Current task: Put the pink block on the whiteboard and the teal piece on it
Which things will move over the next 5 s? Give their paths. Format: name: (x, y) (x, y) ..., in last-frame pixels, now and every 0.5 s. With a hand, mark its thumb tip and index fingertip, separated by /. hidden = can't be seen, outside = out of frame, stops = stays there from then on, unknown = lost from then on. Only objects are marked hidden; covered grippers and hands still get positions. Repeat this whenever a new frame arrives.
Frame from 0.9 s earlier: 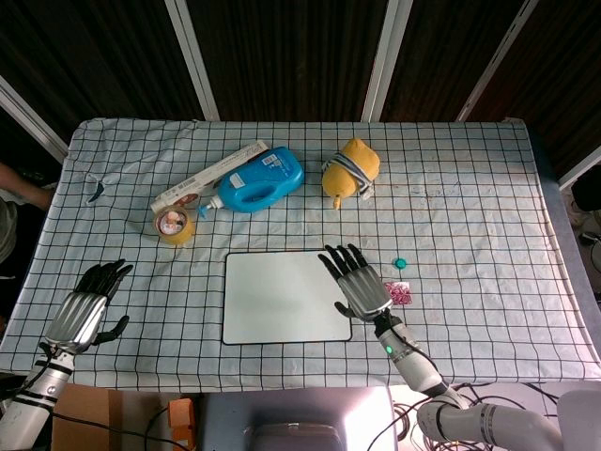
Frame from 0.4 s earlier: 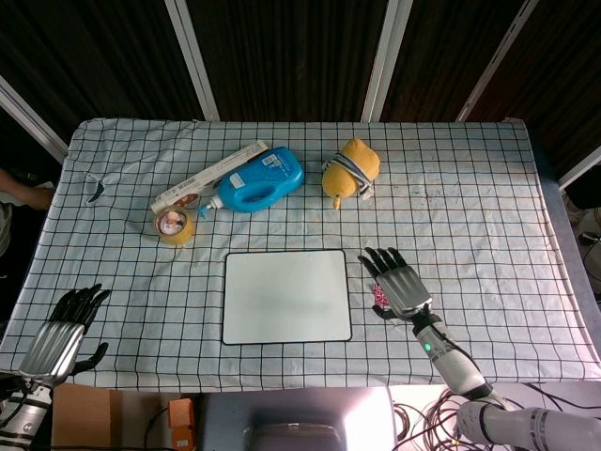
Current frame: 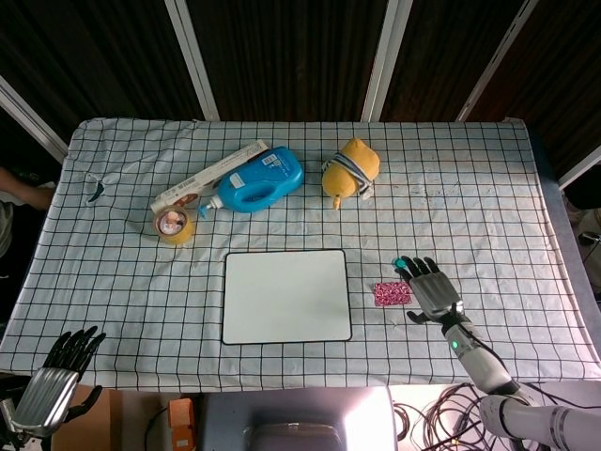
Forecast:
pink patterned block: (393, 294) (393, 294) (394, 296) (380, 289) (311, 299) (297, 299) stops
small round teal piece: (400, 264) (400, 264) (400, 264) (400, 264) (400, 264) (400, 264) (400, 264) (400, 264) (398, 265) (377, 269) (328, 287)
left robot hand: (100, 387)/(104, 335) (100, 389)/(103, 336) (97, 389)/(100, 336) (94, 389)/(96, 336) (90, 391)/(92, 337) (92, 391)/(94, 338) (95, 390)/(98, 337) (96, 389)/(99, 336) (95, 389)/(97, 336) (93, 388)/(93, 336) (86, 390)/(86, 337)
right robot hand: (408, 313)/(396, 270) (403, 311)/(393, 278) (403, 309)/(396, 283) (389, 303)/(384, 277) (321, 312)/(314, 285) (342, 296)/(333, 260) (386, 278)/(381, 247) (401, 272)/(400, 254) (397, 272)/(397, 257) (376, 276)/(377, 261) (328, 294)/(327, 279)

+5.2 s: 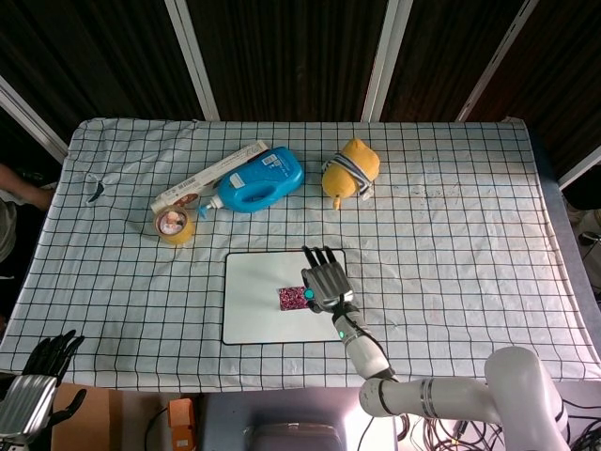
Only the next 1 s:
left robot hand: (84, 391)/(84, 337) (79, 391)/(77, 337) (69, 391)/(62, 338)
right robot hand: (309, 302)/(307, 287) (305, 309)/(292, 267) (386, 319)/(370, 268)

